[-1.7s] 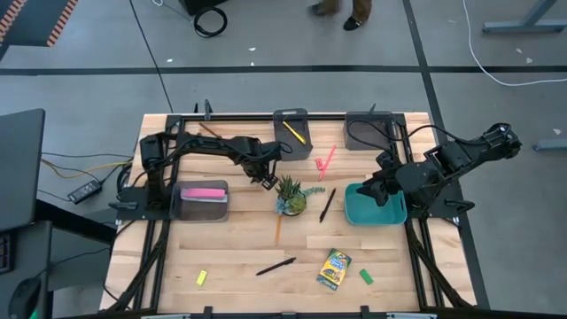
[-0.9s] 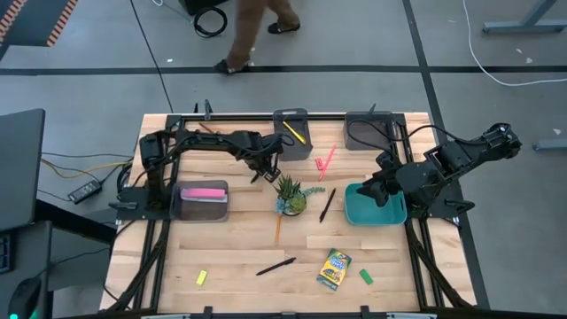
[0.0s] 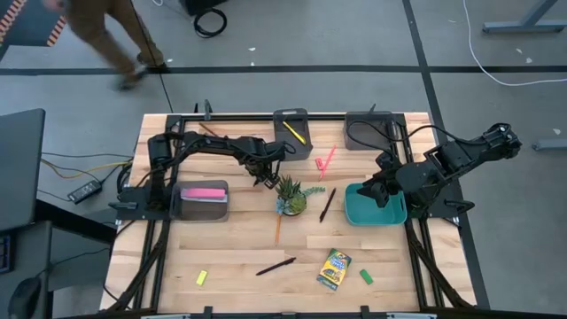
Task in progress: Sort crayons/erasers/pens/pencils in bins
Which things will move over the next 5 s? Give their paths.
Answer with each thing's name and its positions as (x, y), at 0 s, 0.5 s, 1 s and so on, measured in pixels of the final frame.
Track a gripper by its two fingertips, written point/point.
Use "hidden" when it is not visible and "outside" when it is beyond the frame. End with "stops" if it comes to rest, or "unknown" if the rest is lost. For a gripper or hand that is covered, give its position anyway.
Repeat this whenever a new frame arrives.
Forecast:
black pen: (261, 176) (258, 175) (257, 162) (271, 136) (284, 131) (286, 137) (291, 138) stops
robot's left gripper: (259, 172)/(263, 175) (258, 175)/(259, 176) (243, 166)/(244, 167) (272, 135)/(273, 135) (282, 133)/(285, 133) (279, 128)/(283, 128) (291, 161)/(294, 163) (286, 163)/(287, 165) (288, 164)/(288, 166) (283, 152)/(284, 154) (281, 154)/(281, 155)
robot's right gripper: (357, 192)/(363, 185) (357, 193)/(363, 186) (357, 191)/(363, 184) (356, 187)/(362, 180) (356, 185)/(362, 179) (355, 181)/(362, 176) stops

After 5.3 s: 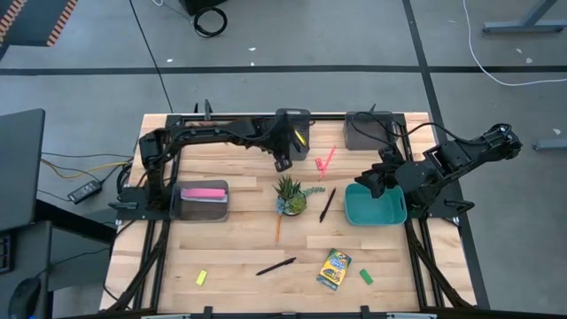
robot's left gripper: (287, 148)/(288, 149) (282, 126)/(282, 127) (258, 111)/(258, 112) (244, 109)/(245, 110) (241, 107)/(241, 108) (241, 107)/(241, 108) (241, 106)/(242, 106) (242, 104)/(242, 105) (247, 120)/(248, 121) (250, 152)/(251, 153) (250, 167)/(251, 168)
robot's right gripper: (355, 179)/(362, 174) (346, 169)/(354, 162) (319, 145)/(320, 143) (313, 135)/(313, 135) (309, 134)/(309, 134) (311, 127)/(312, 127) (309, 129)/(309, 128) (315, 144)/(315, 143) (323, 183)/(323, 183) (330, 214)/(326, 209) (324, 219)/(318, 213)

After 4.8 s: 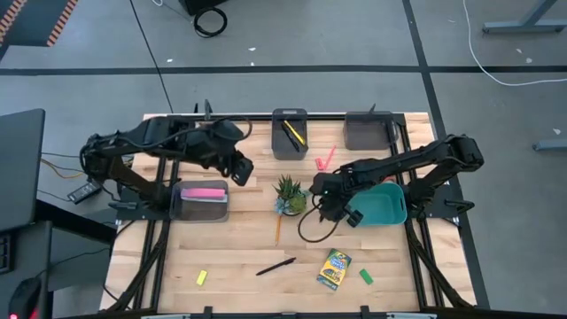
slim black pen: (328, 205) hidden hidden hidden hidden hidden (313, 168) (292, 134) (292, 137) (291, 134) (289, 133)
robot's left gripper: (251, 163)/(251, 163) (242, 166)/(243, 166) (234, 156)/(234, 156) (234, 155)/(234, 156) (234, 155)/(235, 156) (234, 150)/(235, 151) (241, 138)/(242, 139) (243, 136)/(244, 137) stops
robot's right gripper: (327, 219)/(322, 214) (330, 221)/(323, 215) (326, 220)/(320, 214) (326, 220)/(321, 215) (323, 218)/(322, 216) (332, 212)/(331, 210) (309, 170)/(308, 168) (288, 123)/(289, 122) (290, 117)/(291, 116) (291, 115)/(292, 114) (290, 116)/(295, 113)

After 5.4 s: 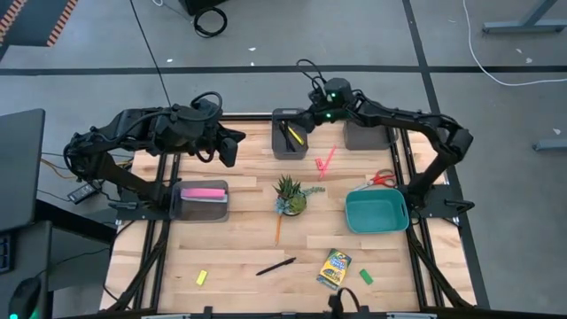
robot's left gripper: (245, 135)/(245, 136) (245, 133)/(245, 134) (245, 136)/(246, 136) (245, 138)/(246, 138) (245, 138)/(246, 139) (245, 138)/(246, 139) (245, 138)/(246, 139) (245, 138)/(246, 139) (246, 148)/(247, 149) (243, 211)/(246, 217) (255, 217)/(262, 220)
robot's right gripper: (290, 122)/(294, 118) (324, 182)/(327, 175) (335, 219)/(335, 209) (346, 220)/(345, 211) (342, 212)/(343, 202) (336, 213)/(336, 203) (341, 221)/(340, 211) (341, 225)/(341, 214) (332, 224)/(331, 213) (330, 218)/(330, 207) (342, 197)/(343, 186)

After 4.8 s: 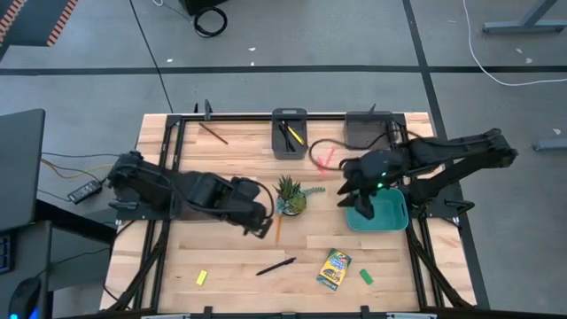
robot's left gripper: (251, 216)/(256, 219) (263, 222)/(274, 226) (262, 215)/(272, 219) (274, 206)/(283, 211) (276, 171)/(284, 176) (277, 173)/(284, 180) (272, 192)/(276, 202) (266, 192)/(269, 202) (266, 188)/(269, 198) stops
robot's right gripper: (338, 205)/(338, 194) (352, 197)/(354, 187) (353, 192)/(355, 182) (354, 188)/(357, 179) (355, 227)/(354, 214) (358, 249)/(361, 238) (367, 268)/(375, 260) (362, 280)/(371, 272) (368, 281)/(377, 274) (364, 284)/(373, 277) (359, 280)/(368, 274)

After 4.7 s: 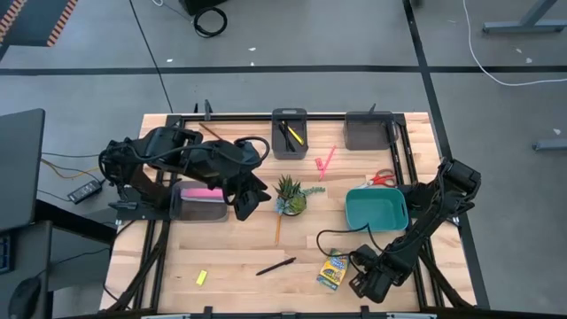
robot's right gripper: (363, 283)/(372, 276) (359, 277)/(368, 272) (363, 276)/(366, 274) (364, 272)/(365, 271) (369, 283)/(375, 281) (365, 275)/(370, 270) (360, 276)/(365, 268) (363, 283)/(368, 275) (367, 275)/(369, 273) (369, 266)/(369, 266) (373, 263)/(374, 262)

